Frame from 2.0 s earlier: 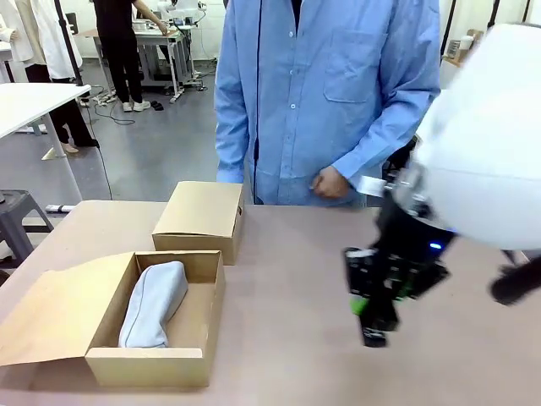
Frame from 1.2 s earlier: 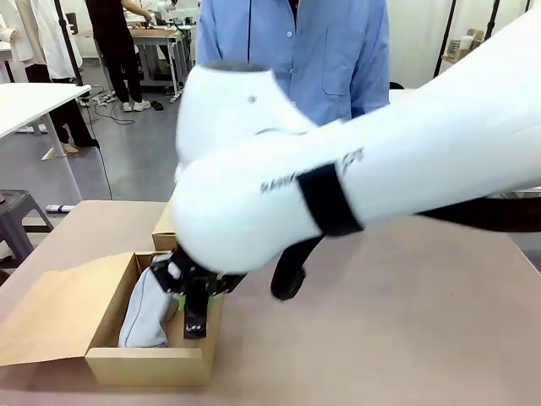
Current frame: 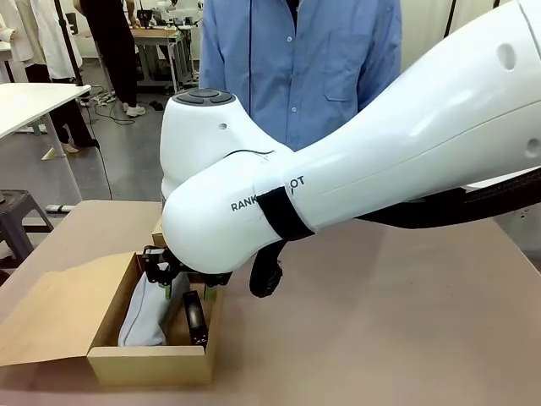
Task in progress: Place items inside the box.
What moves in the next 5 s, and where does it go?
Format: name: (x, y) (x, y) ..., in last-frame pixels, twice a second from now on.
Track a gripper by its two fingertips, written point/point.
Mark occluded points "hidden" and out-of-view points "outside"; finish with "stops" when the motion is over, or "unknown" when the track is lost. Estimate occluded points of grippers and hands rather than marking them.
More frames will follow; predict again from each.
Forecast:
robot's left gripper: outside outside outside outside outside outside outside outside (12, 242)/(54, 211) (14, 260)/(54, 220) (14, 260)/(54, 220)
robot's right gripper: (203, 295)/(170, 293) (209, 289)/(158, 284) (259, 259)/(207, 243) (440, 265)/(411, 226) outside outside stops

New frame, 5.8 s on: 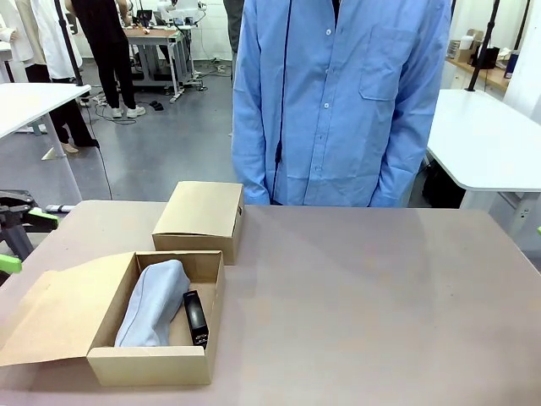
hinged cardboard box lid: (62, 309) (62, 309) (62, 309) (62, 309) (62, 309) (62, 309) (61, 307) (57, 299) (57, 283) (87, 269) (139, 279)
robot's left gripper: (22, 268)/(57, 226) (30, 302)/(60, 263) outside/(12, 281) outside/(5, 304) outside/(7, 316) outside/(12, 318) (2, 353)/(29, 316) (31, 340)/(58, 304) (26, 301)/(53, 262) (41, 255)/(69, 211) (134, 275)/(163, 235)

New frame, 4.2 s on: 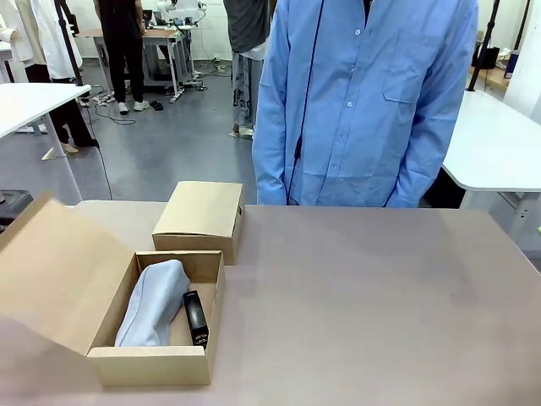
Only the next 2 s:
hinged cardboard box lid: (57, 275) (107, 265) (160, 288) (163, 299) (163, 299)
robot's left gripper: (22, 279)/(48, 239) (82, 253)/(111, 210) (149, 289)/(176, 250) (159, 314)/(183, 278) (142, 294)/(167, 258)

